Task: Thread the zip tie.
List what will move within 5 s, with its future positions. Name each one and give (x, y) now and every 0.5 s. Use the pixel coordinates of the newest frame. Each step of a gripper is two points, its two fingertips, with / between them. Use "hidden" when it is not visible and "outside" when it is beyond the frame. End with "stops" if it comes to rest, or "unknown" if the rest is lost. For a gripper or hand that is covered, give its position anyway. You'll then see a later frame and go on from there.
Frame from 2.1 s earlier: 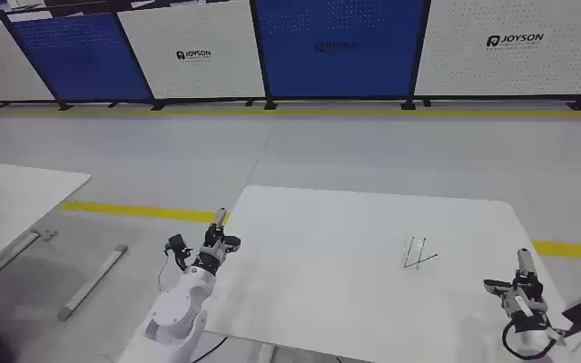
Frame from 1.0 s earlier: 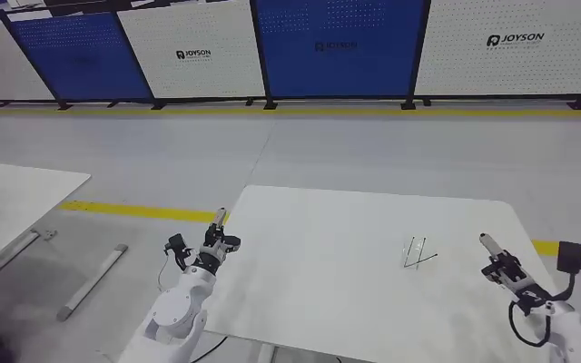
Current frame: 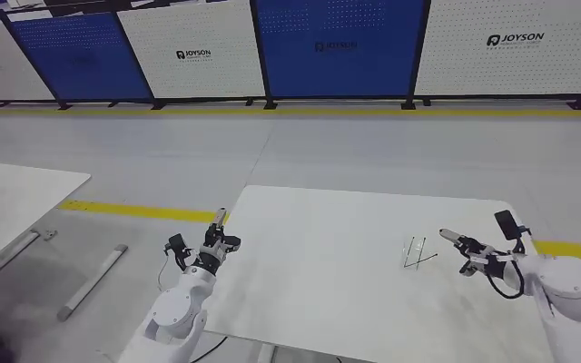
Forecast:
robot's right gripper: (442, 230)/(464, 265) (440, 228)/(462, 263) (421, 237)/(456, 266) (428, 231)/(459, 262) (424, 235)/(455, 267) (419, 231)/(451, 263) (422, 232)/(454, 263) (433, 250)/(441, 257) (432, 250)/(443, 259) (428, 249)/(440, 258) (434, 252)/(435, 253)

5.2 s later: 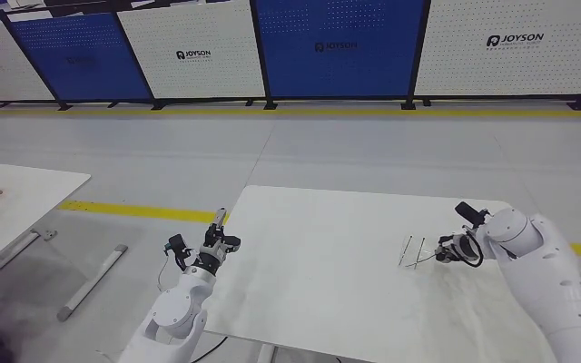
black zip tie: (422, 260) (423, 258) (423, 257) (416, 252) (412, 249) (399, 226) (385, 214) (381, 216) (379, 217) stops
robot's right gripper: (435, 252)/(436, 252) (436, 247)/(437, 247) (437, 248)/(437, 249) (433, 235)/(434, 236) (428, 240)/(428, 240) (427, 210)/(427, 210) (398, 208)/(398, 208) (401, 208)/(401, 208) (399, 214)/(399, 214) (394, 210)/(394, 210) (387, 212)/(388, 212)

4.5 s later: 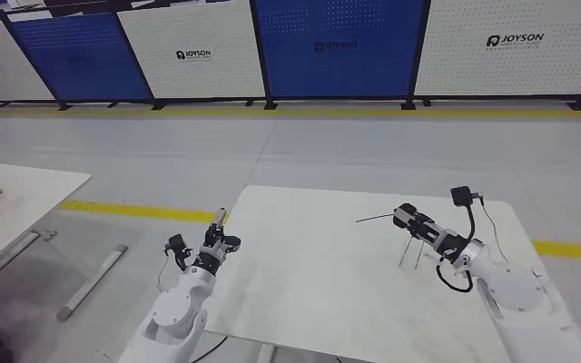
black zip tie: (377, 217) (375, 218) (373, 219) (370, 218) (367, 217) (363, 221) (356, 224) (354, 226) (351, 229) stops
robot's left gripper: (233, 238)/(222, 207) (233, 238)/(222, 207) (268, 246)/(260, 211) (269, 246)/(262, 210) (285, 258)/(274, 215) (289, 262)/(278, 219) (310, 262)/(295, 215) stops
robot's right gripper: (394, 210)/(394, 210) (387, 212)/(388, 212) (387, 212)/(388, 212) (387, 212)/(388, 212) (380, 212)/(381, 212) (378, 213)/(378, 213) (369, 217)/(369, 216) (368, 217)/(369, 216) (360, 222)/(361, 222) stops

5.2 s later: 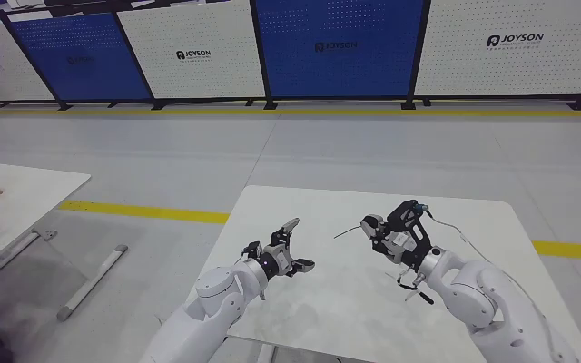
black zip tie: (350, 231) (360, 226) (356, 227) (353, 227) (352, 227) (352, 227) (352, 227) (348, 235) (346, 239) (340, 240) (338, 245)
robot's left gripper: (310, 262)/(295, 215) (310, 262)/(295, 215) (319, 259)/(297, 210) (319, 256)/(295, 209) (327, 263)/(304, 215) (327, 263)/(304, 215) (327, 263)/(305, 215) (334, 266)/(309, 216) (342, 267)/(316, 217) stops
robot's right gripper: (360, 222)/(361, 222) (370, 219)/(370, 218) (362, 221)/(363, 221) (363, 220)/(363, 219) (359, 222)/(359, 222) (362, 220)/(362, 220) (362, 220)/(362, 220) (355, 232)/(355, 232) (355, 232)/(355, 232) (350, 234)/(350, 234) (345, 239)/(346, 239)

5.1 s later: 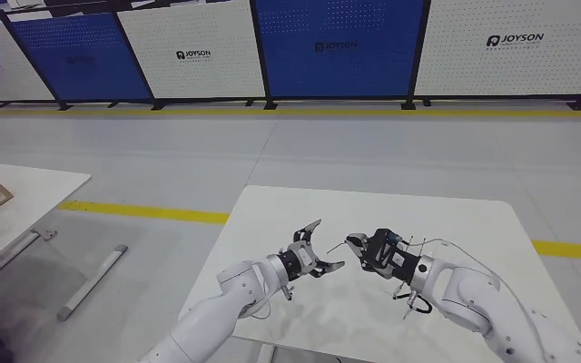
robot's left gripper: (343, 266)/(317, 216) (347, 252)/(338, 232) (341, 245)/(338, 237) (340, 243)/(340, 243) (336, 243)/(336, 242) (336, 244)/(336, 243) (331, 242)/(331, 241) (336, 243)/(336, 243) (335, 242)/(335, 241) (334, 242)/(334, 241) (339, 246)/(339, 245)
robot's right gripper: (345, 239)/(346, 239) (345, 239)/(346, 239) (345, 239)/(346, 239) (345, 239)/(346, 239) (343, 251)/(363, 222) (366, 243)/(405, 216) (372, 243)/(406, 227) (373, 251)/(387, 249) (371, 253)/(376, 266) (368, 251)/(370, 268) (357, 250)/(364, 268)

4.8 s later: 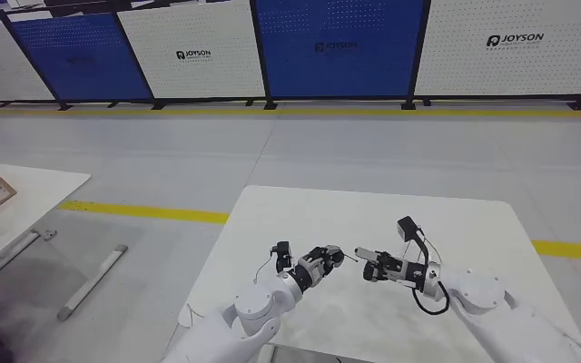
robot's left gripper: (339, 246)/(339, 245) (339, 243)/(339, 243) (341, 245)/(341, 244) (344, 249)/(344, 246) (341, 270)/(339, 232) (341, 270)/(339, 233) (346, 257)/(346, 243) (347, 253)/(347, 252) (346, 259)/(346, 245) (346, 257)/(346, 245) (345, 252)/(345, 251)
robot's right gripper: (357, 250)/(364, 268) (358, 247)/(365, 268) (352, 254)/(356, 263) stops

